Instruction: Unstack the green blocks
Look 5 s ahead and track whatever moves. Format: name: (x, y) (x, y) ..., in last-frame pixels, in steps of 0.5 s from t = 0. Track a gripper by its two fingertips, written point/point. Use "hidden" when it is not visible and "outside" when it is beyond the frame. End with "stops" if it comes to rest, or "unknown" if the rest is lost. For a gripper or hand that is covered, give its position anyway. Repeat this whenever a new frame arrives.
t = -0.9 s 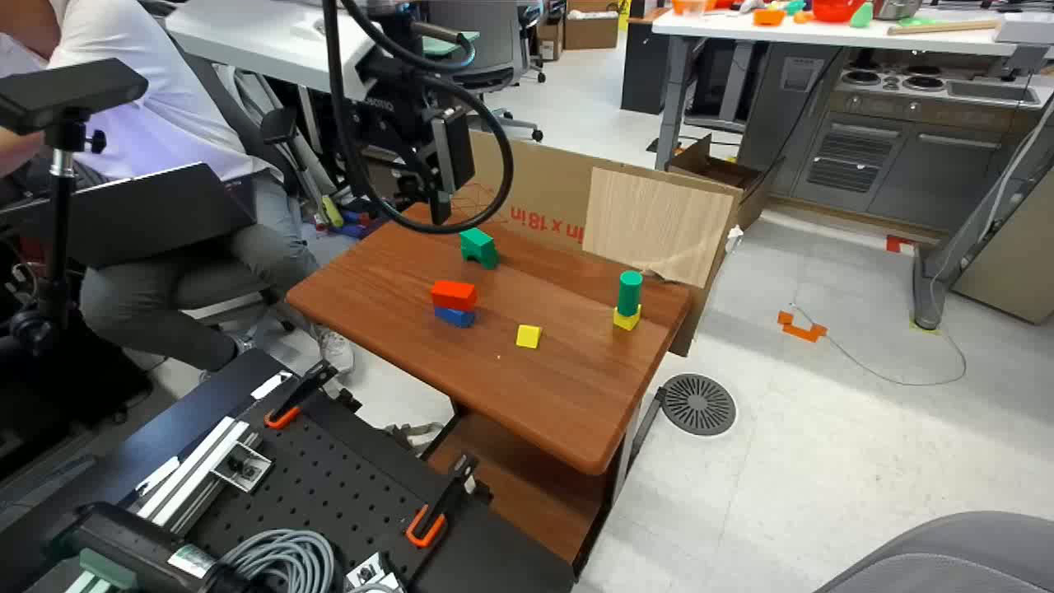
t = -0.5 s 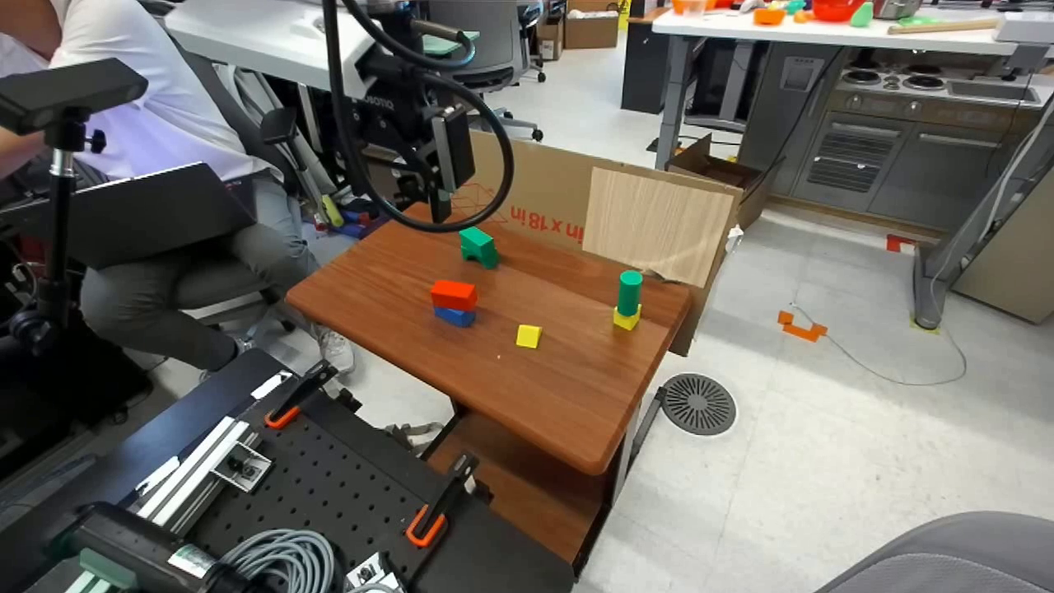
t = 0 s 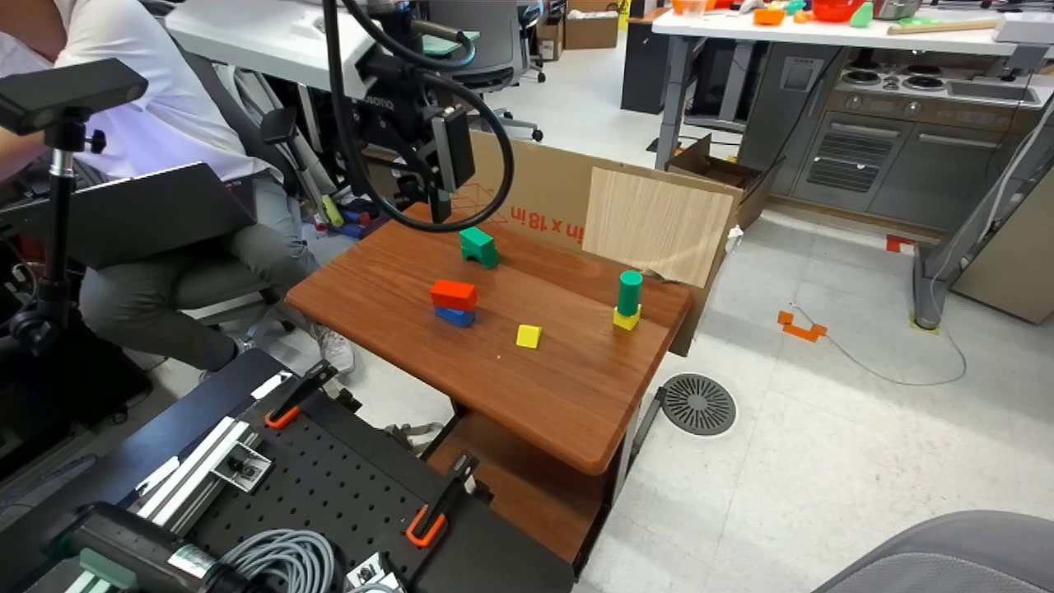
gripper: (441, 221)/(368, 196) (433, 231)/(366, 207) (444, 254)/(396, 235) (467, 253)/(428, 236) (480, 238)/(446, 222) (485, 233)/(453, 218) (486, 232)/(456, 218) (496, 234)/(467, 220) (496, 247)/(468, 232) stops

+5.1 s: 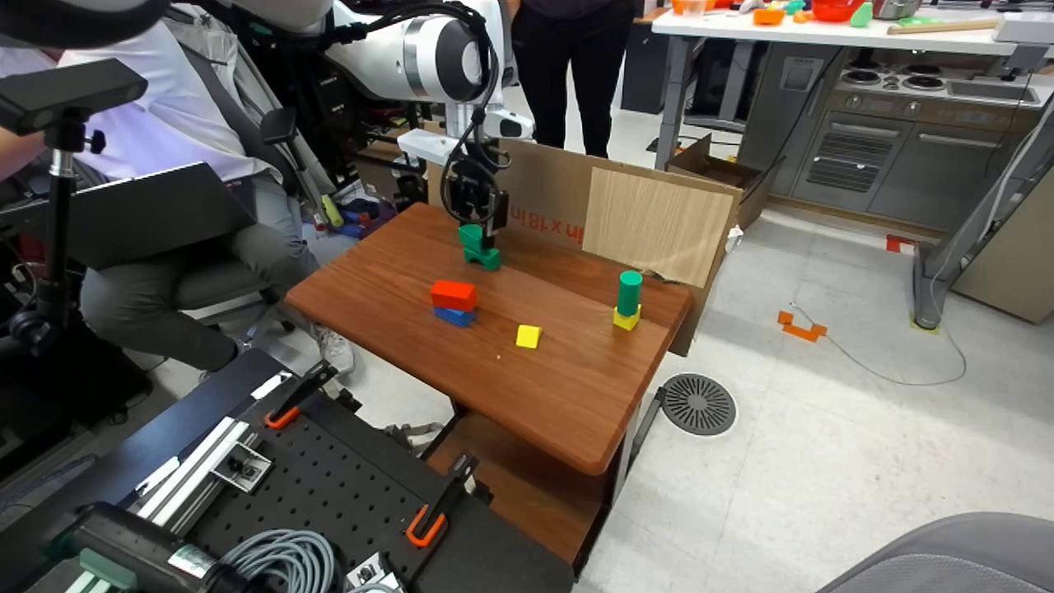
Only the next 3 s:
green rectangular block: (474, 237) (442, 236) (405, 261) (386, 273) stops
gripper: (488, 247)/(468, 237) (461, 237)/(437, 229) (412, 276)/(386, 271) (405, 275)/(373, 272) (421, 256)/(381, 251) (461, 208)/(417, 199) unknown

